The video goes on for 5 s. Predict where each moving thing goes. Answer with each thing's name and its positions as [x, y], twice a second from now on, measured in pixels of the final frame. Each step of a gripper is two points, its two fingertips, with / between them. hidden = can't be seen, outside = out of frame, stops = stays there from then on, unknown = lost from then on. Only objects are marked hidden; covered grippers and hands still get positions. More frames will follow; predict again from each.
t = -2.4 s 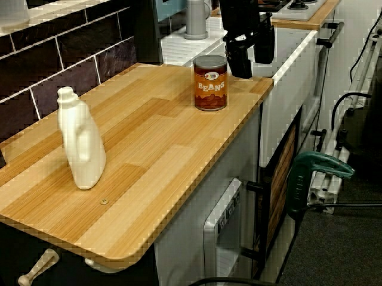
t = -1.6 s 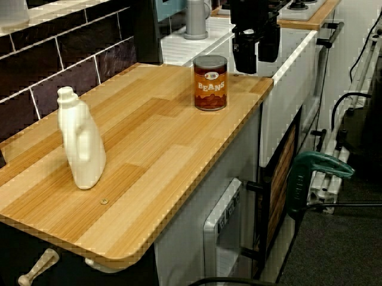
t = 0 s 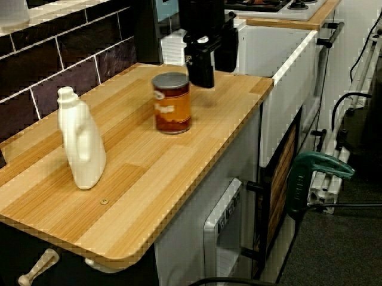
orange beans can: [172, 103] [167, 105] [161, 106] [155, 107] [148, 100] [140, 93] [135, 89] [135, 89] [135, 89] [147, 81] [160, 72]
black robot gripper: [204, 86]/[225, 70] [197, 98]/[218, 81] [190, 110]/[212, 91] [183, 119]/[204, 98] [170, 114]/[194, 94] [157, 109]/[184, 89] [142, 107]/[172, 88] [122, 109]/[158, 92] [103, 111]/[143, 97] [131, 99]/[168, 85] [159, 87]/[193, 73]

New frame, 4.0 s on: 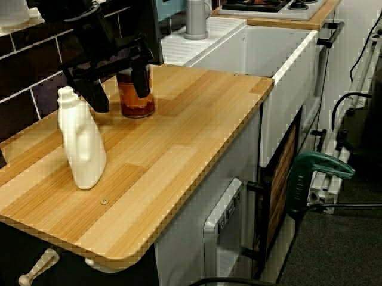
orange beans can: [135, 89] [147, 81] [160, 72] [166, 68] [168, 67] [170, 65] [174, 64] [178, 63] stops
black robot gripper: [103, 111]/[143, 97] [131, 99]/[168, 85] [159, 87]/[193, 73] [165, 79]/[198, 66] [154, 73]/[189, 61] [148, 69]/[183, 58] [156, 71]/[190, 60] [164, 74]/[198, 63] [175, 68]/[209, 54] [185, 57]/[218, 41] [186, 44]/[215, 28]

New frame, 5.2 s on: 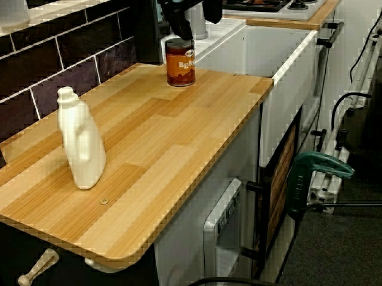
orange beans can: [180, 62] [180, 62] [180, 62] [180, 62] [180, 62] [194, 67] [208, 71] [218, 75] stops
black robot gripper: [187, 39]/[214, 23] [174, 31]/[199, 15] [164, 30]/[188, 15] [158, 43]/[180, 26] [152, 55]/[173, 38] [170, 59]/[192, 42] [189, 64]/[210, 46] [204, 65]/[226, 47] [207, 56]/[230, 35] [220, 45]/[244, 25] [239, 33]/[264, 16]

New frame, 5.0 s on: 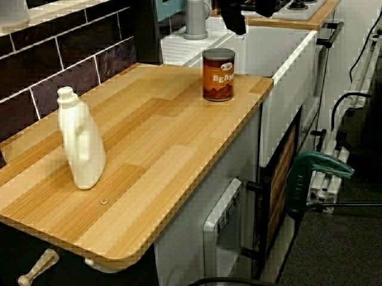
orange beans can: [218, 75] [218, 75] [218, 76] [216, 77] [203, 85] [186, 94] [171, 102] [164, 105] [164, 104] [161, 105] [157, 107]
black robot gripper: [239, 33]/[264, 16] [245, 52]/[270, 37] [246, 65]/[270, 51] [240, 72]/[263, 57] [227, 79]/[250, 62] [213, 85]/[237, 66] [199, 91]/[224, 71] [193, 96]/[218, 76] [197, 95]/[223, 73] [182, 93]/[208, 70] [167, 92]/[193, 66]

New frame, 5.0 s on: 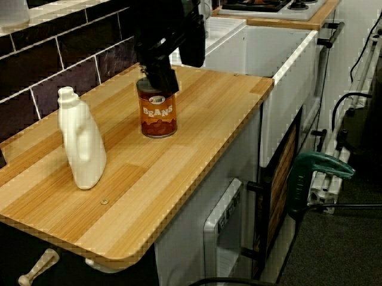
orange beans can: [157, 107] [157, 107] [157, 107] [157, 107] [157, 107] [172, 95] [184, 83] [189, 78] [189, 76] [187, 75] [185, 74]
black robot gripper: [167, 92]/[193, 66] [133, 105]/[159, 75] [114, 118]/[140, 87] [120, 132]/[144, 102] [125, 147]/[149, 117] [149, 138]/[170, 111] [169, 123]/[188, 99] [185, 114]/[204, 90] [200, 109]/[218, 85] [198, 103]/[217, 80] [196, 96]/[216, 76]

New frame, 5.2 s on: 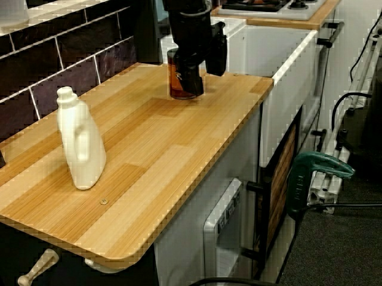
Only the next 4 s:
orange beans can: [184, 73] [175, 71] [174, 70] [174, 70] [174, 70] [174, 70] [175, 70] [178, 71] [180, 71]
black robot gripper: [195, 94]/[215, 74] [181, 91]/[202, 71] [184, 85]/[204, 64] [190, 78]/[211, 56] [177, 72]/[198, 48] [159, 66]/[180, 40] [150, 65]/[170, 39] [154, 74]/[173, 50] [157, 82]/[177, 61]

